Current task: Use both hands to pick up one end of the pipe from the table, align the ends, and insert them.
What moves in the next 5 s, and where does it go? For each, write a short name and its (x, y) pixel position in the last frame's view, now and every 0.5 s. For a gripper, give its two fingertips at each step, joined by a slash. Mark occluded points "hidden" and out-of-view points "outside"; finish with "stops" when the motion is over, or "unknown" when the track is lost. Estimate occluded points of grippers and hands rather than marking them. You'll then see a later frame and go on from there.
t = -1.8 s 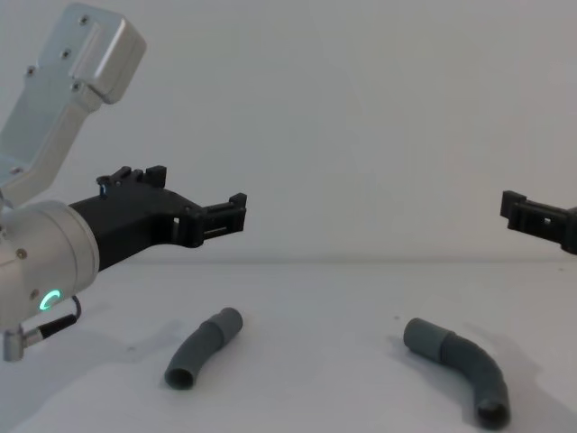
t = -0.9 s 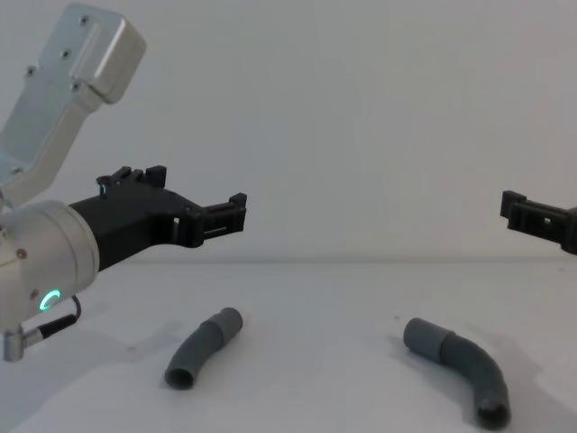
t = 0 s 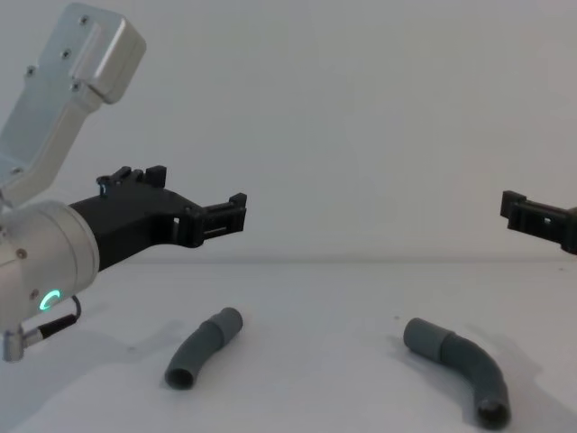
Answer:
left gripper: (157, 175)/(239, 203) (161, 179)/(243, 205) (179, 201)/(260, 221) (208, 235)/(281, 248) (212, 260)/(281, 272) (190, 280)/(258, 293) (177, 297)/(243, 308) (176, 310)/(241, 321) (177, 323)/(242, 333) (180, 329)/(243, 340) (182, 332)/(246, 342)
right gripper: (510, 203)/(575, 193) (498, 210)/(575, 197) (476, 226)/(550, 209) (459, 247)/(526, 226) (443, 266)/(510, 246) (433, 283)/(499, 264) (427, 303)/(494, 283) (427, 316)/(493, 294) (427, 328)/(493, 304) (430, 338)/(496, 312) (432, 354)/(495, 325)

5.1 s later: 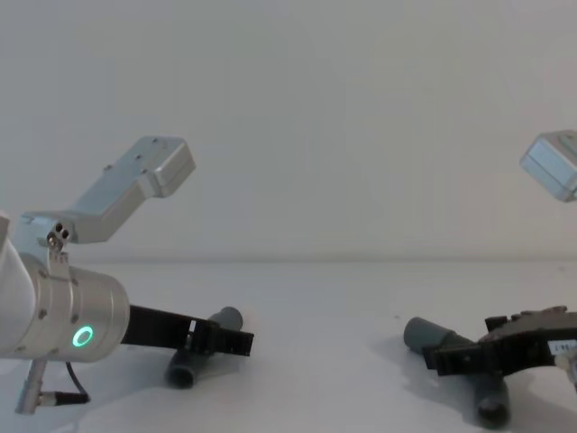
gray hose with white connector: (204, 345) (204, 345) (204, 345) (203, 345) (202, 345) (202, 345) (202, 346) (201, 346) (202, 346) (202, 320) (213, 270)
gray hose with socket end: (465, 364) (465, 364) (465, 364) (465, 364) (465, 364) (465, 364) (464, 364) (460, 365) (464, 366) (466, 336) (476, 276)
left gripper: (183, 333)/(246, 343) (183, 333)/(246, 343) (183, 333)/(246, 343) (182, 336)/(245, 345) (181, 337)/(244, 346) (180, 338)/(243, 347) (187, 339)/(236, 347) (198, 340)/(223, 345) (198, 340)/(222, 345) (203, 310)/(225, 319) (215, 258)/(239, 272)
right gripper: (432, 357)/(495, 327) (427, 352)/(491, 322) (428, 352)/(492, 323) (429, 355)/(493, 325) (429, 357)/(493, 327) (428, 363)/(489, 333) (433, 362)/(480, 338) (445, 358)/(468, 343) (449, 357)/(466, 344) (450, 322)/(465, 310) (459, 260)/(474, 250)

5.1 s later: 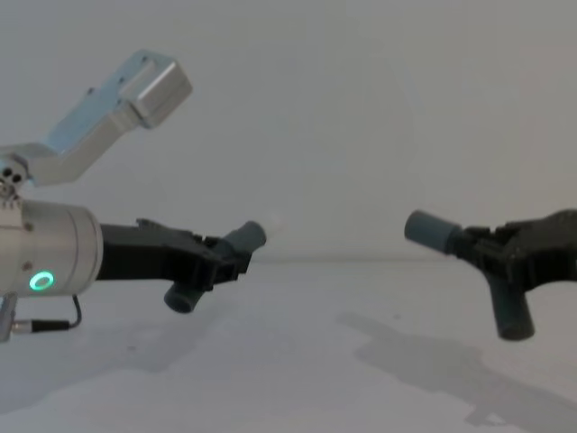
gray hose with white connector: (215, 259) (230, 236) (241, 218) (237, 216) stops
gray hose with socket end: (479, 263) (496, 248) (508, 235) (502, 230) (471, 228) (442, 226) (416, 224) (407, 220) (406, 216) (401, 213) (400, 211)
left gripper: (217, 246)/(243, 262) (231, 221)/(251, 244) (242, 200)/(257, 230) (242, 196)/(252, 229) stops
right gripper: (461, 247)/(476, 236) (482, 236)/(493, 219) (498, 226)/(505, 205) (492, 223)/(497, 200) (460, 223)/(464, 198) (431, 221)/(433, 197) (404, 220)/(405, 196) (394, 216)/(396, 193) (393, 211)/(394, 189) (388, 210)/(389, 187) (386, 207)/(387, 184)

